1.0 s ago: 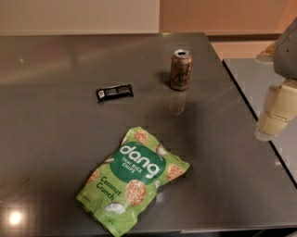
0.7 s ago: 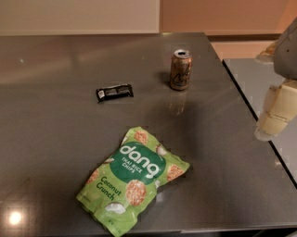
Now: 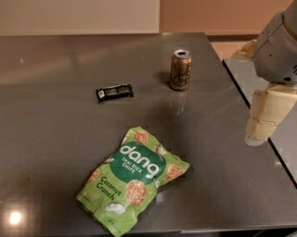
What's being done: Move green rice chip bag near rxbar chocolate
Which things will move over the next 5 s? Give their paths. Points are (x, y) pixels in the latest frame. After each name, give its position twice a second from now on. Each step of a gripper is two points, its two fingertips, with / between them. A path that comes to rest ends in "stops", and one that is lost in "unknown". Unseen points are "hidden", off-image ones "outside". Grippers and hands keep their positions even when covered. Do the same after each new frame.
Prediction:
green rice chip bag: (130, 178) (130, 178) (130, 178) (130, 178) (130, 178) (130, 178) (130, 178) (129, 184) (128, 182) (131, 154) (134, 125)
robot gripper: (232, 56)/(252, 144) (200, 67)/(231, 152) (167, 78)/(210, 160) (148, 91)/(192, 165) (129, 105)/(174, 169) (124, 121)/(172, 182) (120, 137)/(170, 195) (122, 150)/(159, 193) (126, 156)/(149, 181) (133, 129)/(148, 151) (138, 101)/(151, 122)

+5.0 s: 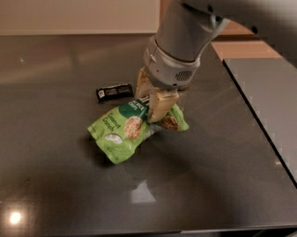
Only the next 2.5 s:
green rice chip bag: (134, 125) (131, 107) (129, 96) (132, 88) (137, 90) (142, 95)
robot gripper: (138, 101)/(151, 122) (135, 85)/(146, 104) (131, 76)/(142, 93) (132, 69)/(143, 86) (129, 58)/(148, 89) (125, 50)/(152, 95)

